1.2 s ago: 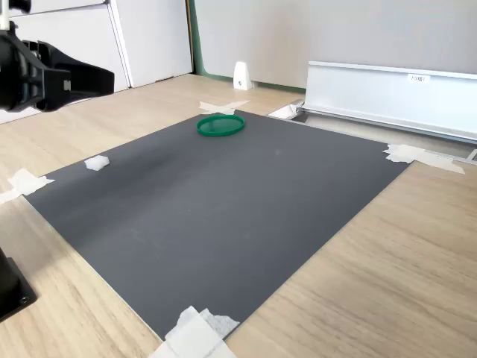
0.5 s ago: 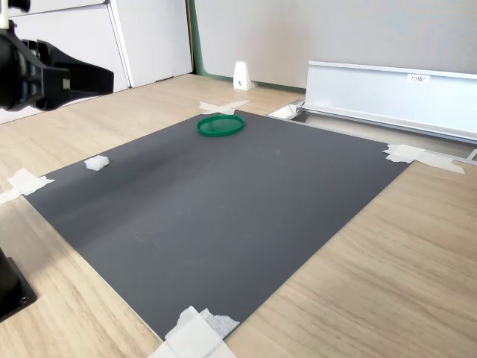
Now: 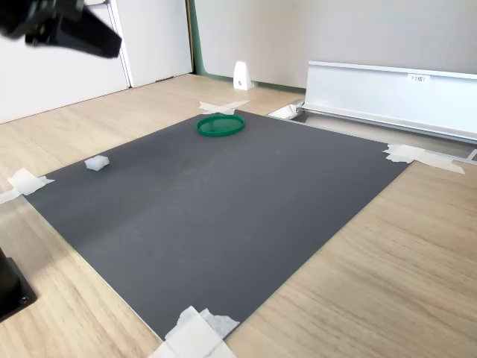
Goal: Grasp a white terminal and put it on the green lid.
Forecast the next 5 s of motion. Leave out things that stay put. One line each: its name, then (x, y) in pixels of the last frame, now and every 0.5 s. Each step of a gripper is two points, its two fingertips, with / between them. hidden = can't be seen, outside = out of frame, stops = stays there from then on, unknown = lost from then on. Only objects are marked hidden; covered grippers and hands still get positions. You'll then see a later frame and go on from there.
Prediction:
white terminal: (97, 163) (97, 163) (97, 163) (97, 163) (97, 163) (97, 163) (97, 163) (97, 163) (97, 163) (97, 159) (140, 88)
black robot gripper: (118, 49)/(120, 47) (127, 45)/(134, 40) (87, 83)/(101, 76) (62, 102)/(97, 82) (69, 144)/(107, 122) (75, 160)/(112, 138) (78, 168)/(115, 146) (79, 173)/(114, 152) (81, 178)/(114, 158) (90, 169)/(109, 158) (134, 97)/(152, 88)

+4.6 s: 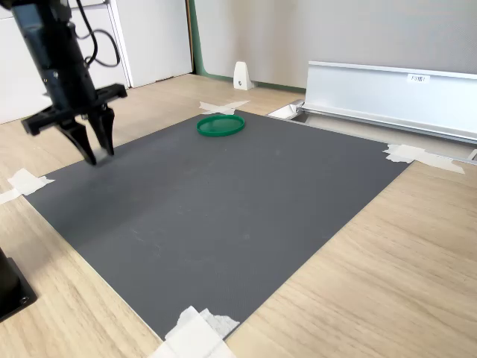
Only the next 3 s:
white terminal: (100, 155) (151, 71) (175, 89) (200, 107) (220, 122) stops
black robot gripper: (93, 164)/(112, 154) (145, 80)/(162, 72) (169, 98)/(189, 89) (194, 116)/(216, 107) (210, 121)/(236, 112) outside outside

